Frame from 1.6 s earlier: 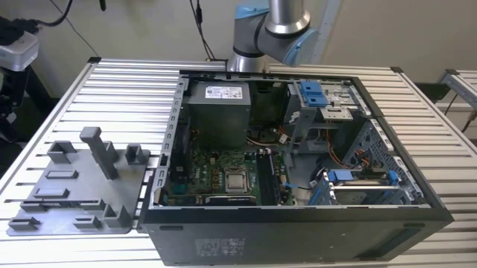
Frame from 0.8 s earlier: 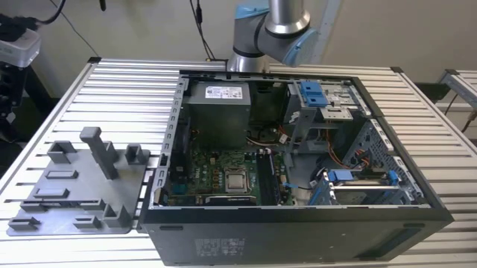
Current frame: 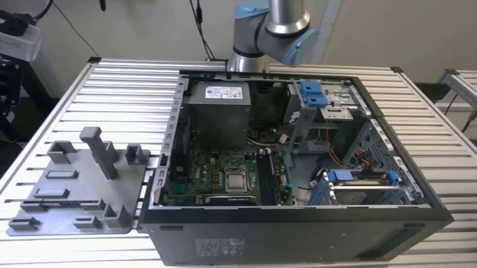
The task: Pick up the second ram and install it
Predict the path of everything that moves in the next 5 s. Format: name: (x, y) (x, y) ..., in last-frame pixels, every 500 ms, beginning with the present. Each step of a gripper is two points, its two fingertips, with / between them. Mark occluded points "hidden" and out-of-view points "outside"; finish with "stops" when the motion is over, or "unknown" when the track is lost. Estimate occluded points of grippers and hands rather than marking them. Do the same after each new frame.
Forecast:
gripper: (10, 140)/(9, 141) (10, 141)/(9, 141) (10, 141)/(9, 141) (10, 141)/(9, 141) (12, 139)/(11, 139) (12, 139)/(12, 139) (12, 139)/(12, 139) (12, 139)/(12, 139) (15, 136)/(10, 143) (17, 131)/(6, 147) (18, 131)/(6, 148)

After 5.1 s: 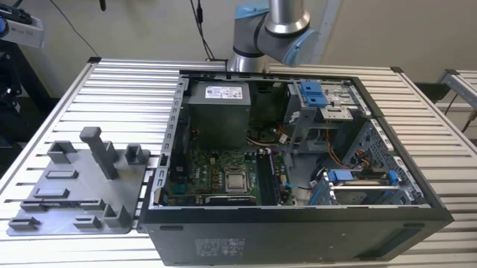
gripper: (18, 131)/(6, 148) (18, 131)/(6, 148) (18, 130)/(6, 147) (20, 130)/(9, 147) (20, 132)/(9, 149) (23, 136)/(12, 153) (26, 140)/(15, 156) (28, 143)/(18, 159) (31, 145)/(20, 162) (32, 148)/(22, 164) (34, 149)/(24, 166)

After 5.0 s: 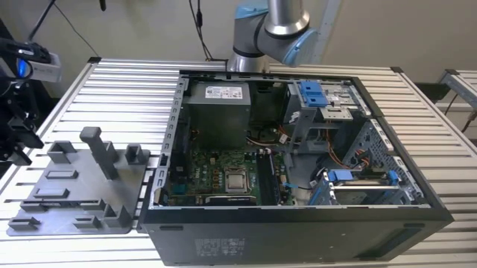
gripper: (34, 149)/(24, 166) (35, 151)/(25, 167) (37, 153)/(27, 169) (39, 156)/(30, 172) (41, 158)/(32, 175) (44, 161)/(35, 177) (46, 164)/(37, 180) (48, 167)/(40, 183) (51, 170)/(42, 186) (52, 173)/(44, 189) (52, 177)/(44, 193)

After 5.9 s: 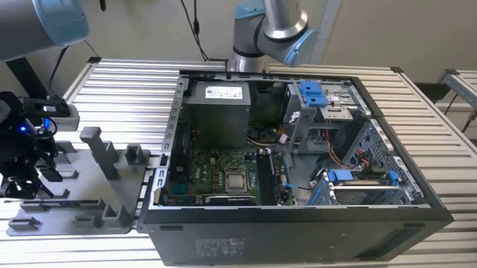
gripper: (54, 183)/(47, 199) (56, 186)/(48, 202) (56, 188)/(49, 205) (57, 191)/(50, 207) (59, 193)/(52, 209) (60, 194)/(53, 211) (60, 196)/(54, 212) stops

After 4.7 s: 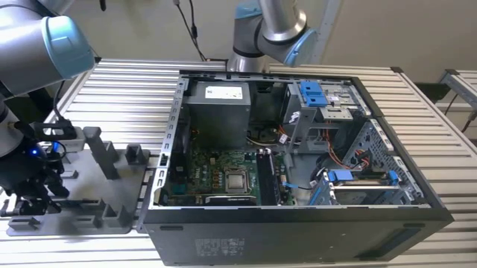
gripper: (62, 198)/(55, 214) (61, 200)/(56, 212) (60, 203)/(58, 209) (59, 205)/(58, 207) (59, 205)/(58, 207) (59, 205)/(58, 207) (59, 205)/(58, 207) (58, 204)/(57, 206) (56, 202)/(55, 204) (55, 201)/(54, 203) (53, 199)/(52, 201)

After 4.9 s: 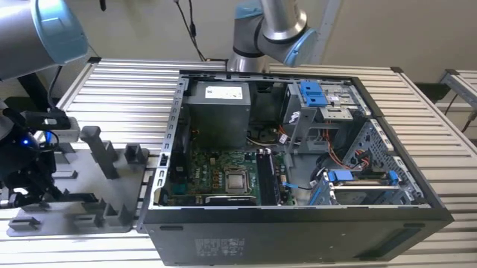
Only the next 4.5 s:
dark RAM stick: (59, 197) (58, 196) (57, 195) (56, 193) (54, 192) (53, 190) (51, 189) (49, 187) (48, 185) (46, 182)
gripper: (54, 199)/(53, 201) (52, 198)/(51, 200) (50, 196)/(49, 198) (49, 194)/(48, 196) (49, 193)/(48, 195) (47, 192)/(46, 194) (45, 190)/(44, 192) (43, 188)/(42, 190) (41, 186)/(40, 188) (38, 183)/(37, 185)

